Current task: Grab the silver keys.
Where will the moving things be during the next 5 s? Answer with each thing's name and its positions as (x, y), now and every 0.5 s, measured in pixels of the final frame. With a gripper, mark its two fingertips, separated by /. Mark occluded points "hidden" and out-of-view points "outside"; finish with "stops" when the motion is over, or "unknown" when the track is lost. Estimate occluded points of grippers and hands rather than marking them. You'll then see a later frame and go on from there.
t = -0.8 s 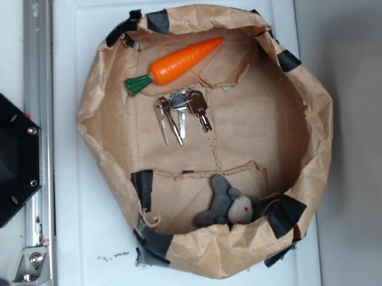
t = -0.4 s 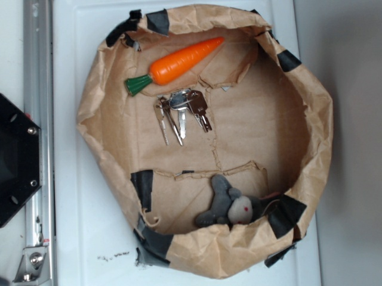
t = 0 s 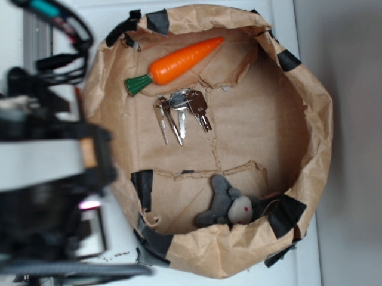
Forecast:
robot's right gripper: (81, 129)/(94, 215) (166, 92)/(187, 159) (171, 82)/(185, 140) (172, 82)/(185, 141) (174, 84)/(187, 140) (182, 89)/(191, 141) (189, 86)/(199, 138) (190, 93)/(198, 132) (180, 97)/(182, 113) (172, 98)/(174, 112) (164, 113)/(168, 129)

